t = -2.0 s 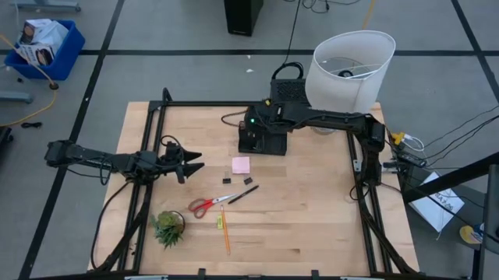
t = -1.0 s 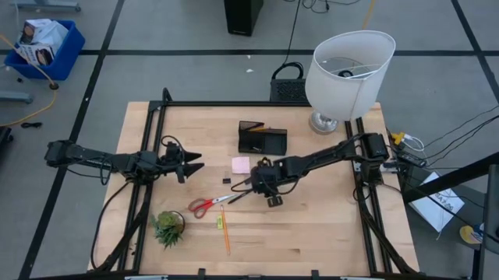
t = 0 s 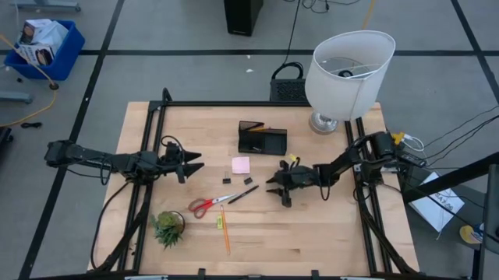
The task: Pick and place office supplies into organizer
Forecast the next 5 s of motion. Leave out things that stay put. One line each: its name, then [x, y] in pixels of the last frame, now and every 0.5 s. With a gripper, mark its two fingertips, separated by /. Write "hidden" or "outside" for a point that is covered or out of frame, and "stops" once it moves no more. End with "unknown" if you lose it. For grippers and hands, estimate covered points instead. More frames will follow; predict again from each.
black pen: [243, 194] [243, 194] [243, 195] [243, 198] [247, 202] [251, 194] [252, 176] [251, 149] hidden hidden hidden
robot's right gripper: [265, 191]/[265, 183] [258, 191]/[257, 182] [254, 193]/[253, 185] [255, 196]/[255, 193] [258, 203]/[258, 201] [257, 194]/[257, 192] [258, 177]/[258, 175] [257, 150]/[257, 149] [263, 127]/[263, 125] [265, 124]/[265, 123] [260, 125]/[260, 123]

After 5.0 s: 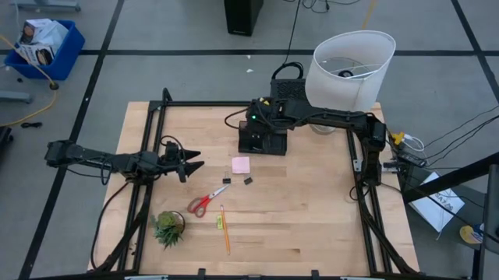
robot's right gripper: [260, 125]/[260, 123] [257, 123]/[257, 119] [249, 145]/[249, 141] [252, 185]/[253, 180] [235, 205]/[236, 201] [243, 180]/[252, 173] [239, 185]/[247, 176] [240, 183]/[249, 175] [244, 184]/[253, 176] stops

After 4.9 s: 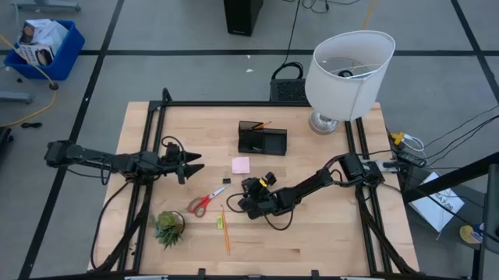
robot's right gripper: [245, 184]/[251, 179] [242, 185]/[247, 180] [240, 171]/[246, 166] [243, 149]/[249, 145] [244, 150]/[252, 143] [240, 171]/[245, 162] [235, 190]/[236, 180] [233, 182]/[235, 172] [233, 177]/[235, 167] [232, 176]/[234, 167] [239, 175]/[241, 168]

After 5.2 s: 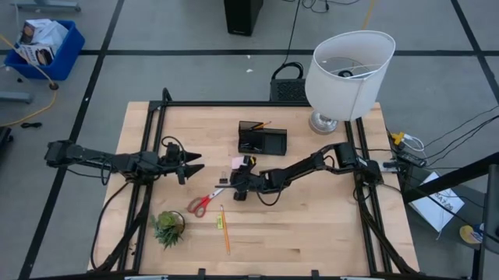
pink sticky note pad: [240, 165] [242, 163] [245, 166] [262, 151] [275, 141] stops
robot's left gripper: [202, 156]/[205, 165] [202, 156]/[205, 165] [202, 156]/[205, 165] [202, 156]/[205, 165] [202, 156]/[205, 165] [202, 155]/[205, 165] [202, 155]/[205, 165] [202, 155]/[205, 165] [202, 155]/[205, 165] [203, 157]/[205, 167] [194, 138]/[192, 148]
robot's right gripper: [240, 174]/[241, 168] [240, 171]/[240, 171] [240, 172]/[240, 172] [256, 158]/[256, 158] [267, 142]/[267, 142] [269, 147]/[269, 147] [266, 142]/[266, 142] [264, 143]/[266, 141] [256, 156]/[260, 151] [245, 175]/[247, 169] [242, 179]/[244, 174]

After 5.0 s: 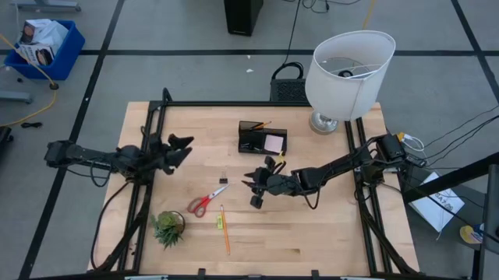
robot's left gripper: [194, 138]/[192, 148] [197, 145]/[193, 157] [197, 144]/[193, 156] [198, 144]/[195, 155] [205, 148]/[205, 157] [211, 150]/[212, 155] [217, 160]/[223, 166] [227, 170]/[239, 176] [219, 182]/[233, 186] [218, 180]/[232, 181] [216, 180]/[231, 180]
robot's right gripper: [242, 179]/[244, 174] [243, 179]/[245, 174] [281, 180]/[281, 174] [305, 162]/[306, 157] [310, 155]/[312, 150] stops

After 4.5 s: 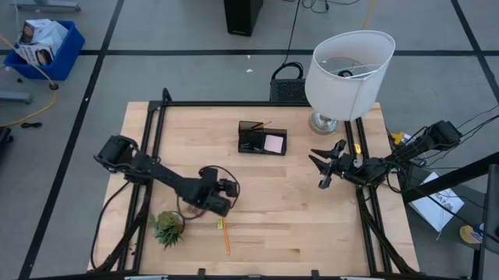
robot's left gripper: [218, 180]/[232, 181] [216, 180]/[231, 180] [216, 179]/[232, 178] [216, 180]/[231, 179] [218, 181]/[229, 180] [220, 179]/[228, 179] [232, 169]/[238, 170] [232, 175]/[240, 176] [230, 177]/[245, 179] [233, 177]/[240, 178] [233, 176]/[241, 177]

